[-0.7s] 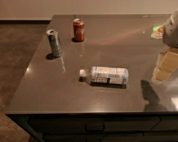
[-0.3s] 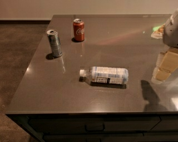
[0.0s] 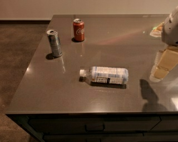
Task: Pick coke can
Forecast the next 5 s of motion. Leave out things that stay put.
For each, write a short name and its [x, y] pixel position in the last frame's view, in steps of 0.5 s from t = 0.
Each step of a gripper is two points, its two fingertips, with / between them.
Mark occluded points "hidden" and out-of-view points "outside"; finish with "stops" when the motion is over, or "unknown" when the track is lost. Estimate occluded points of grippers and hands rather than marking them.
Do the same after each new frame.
robot gripper: [153, 80]/[151, 34] [135, 65]/[138, 25] [116, 50]/[123, 16] [100, 42]/[112, 13] [87, 39]/[101, 12] [78, 37]/[93, 13] [73, 35]/[90, 13] [71, 35]/[88, 14] [69, 34]/[86, 14] [69, 32]/[84, 17] [73, 30]/[82, 23]

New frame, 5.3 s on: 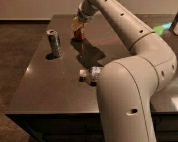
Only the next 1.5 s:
red Coca-Cola can: [79, 29] [78, 24] [79, 17] [80, 13]
robot gripper: [73, 29]/[82, 22] [74, 24]/[83, 17] [75, 18]/[83, 11] [76, 14]/[84, 7]

